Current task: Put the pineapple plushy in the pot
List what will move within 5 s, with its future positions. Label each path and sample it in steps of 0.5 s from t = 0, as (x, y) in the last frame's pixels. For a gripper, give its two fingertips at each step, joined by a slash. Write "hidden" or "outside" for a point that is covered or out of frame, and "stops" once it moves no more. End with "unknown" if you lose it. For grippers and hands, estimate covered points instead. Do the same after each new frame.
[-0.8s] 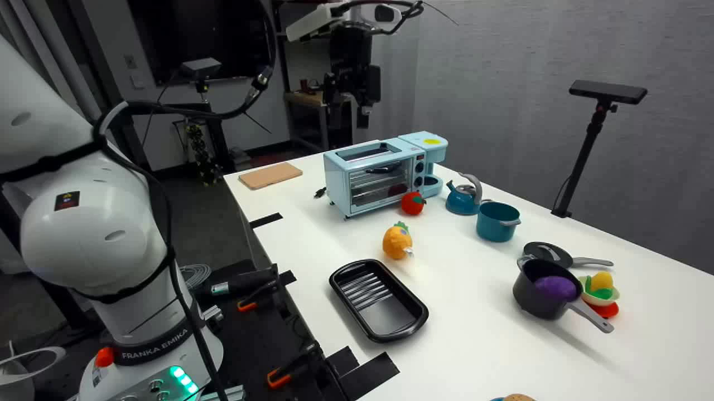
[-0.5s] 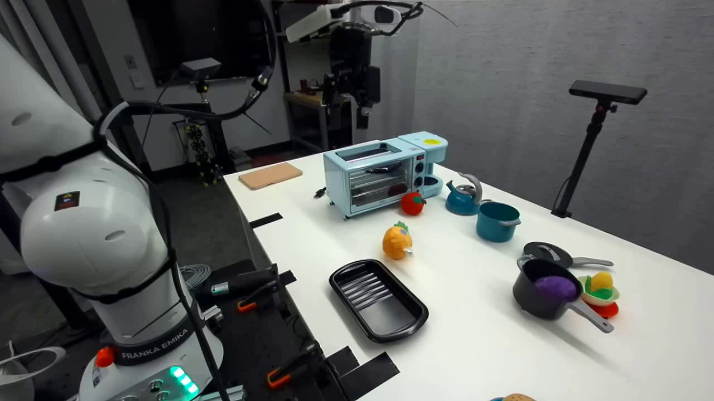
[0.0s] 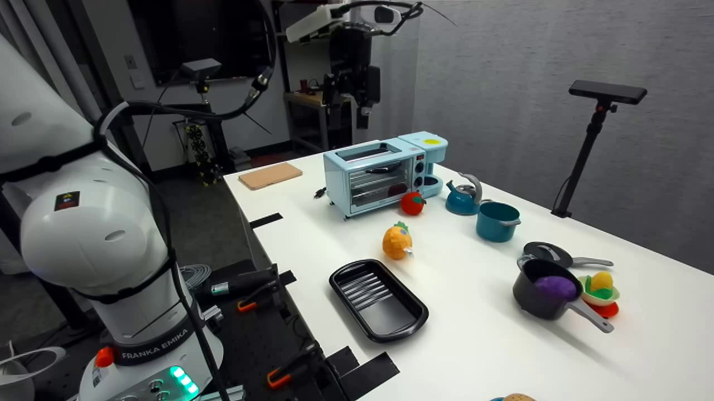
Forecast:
gripper: (364, 128)/(338, 128) (364, 128)/(338, 128) (364, 128)/(338, 128) (365, 129)/(339, 128) (377, 134)/(350, 133) (392, 155)/(365, 151) (401, 184)/(375, 180) (402, 184)/(377, 180) (403, 184)/(377, 180) (409, 199)/(384, 192) (407, 230)/(383, 221)

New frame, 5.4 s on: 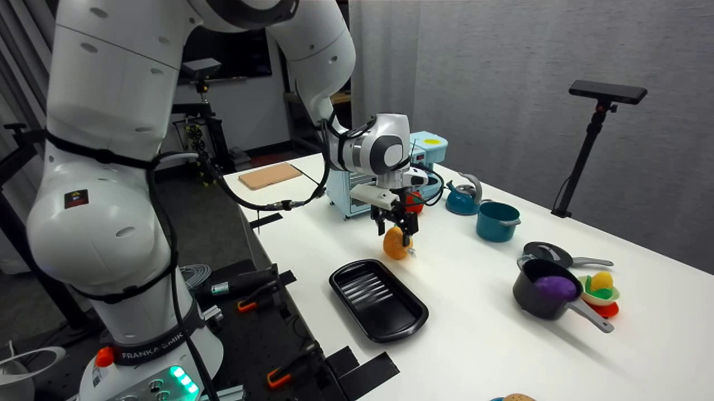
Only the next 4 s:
orange pineapple plushy: (397, 241) (403, 237) (428, 230) (462, 220) (506, 218) (541, 230) (557, 246) (554, 253) (547, 262)
gripper: (406, 243)/(383, 234) (409, 242)/(393, 237) (424, 235)/(418, 233) (460, 224)/(455, 222) (508, 220)/(503, 217) (546, 237)/(542, 233) (557, 254)/(553, 249) (560, 258)/(548, 242) (557, 249)/(540, 229)

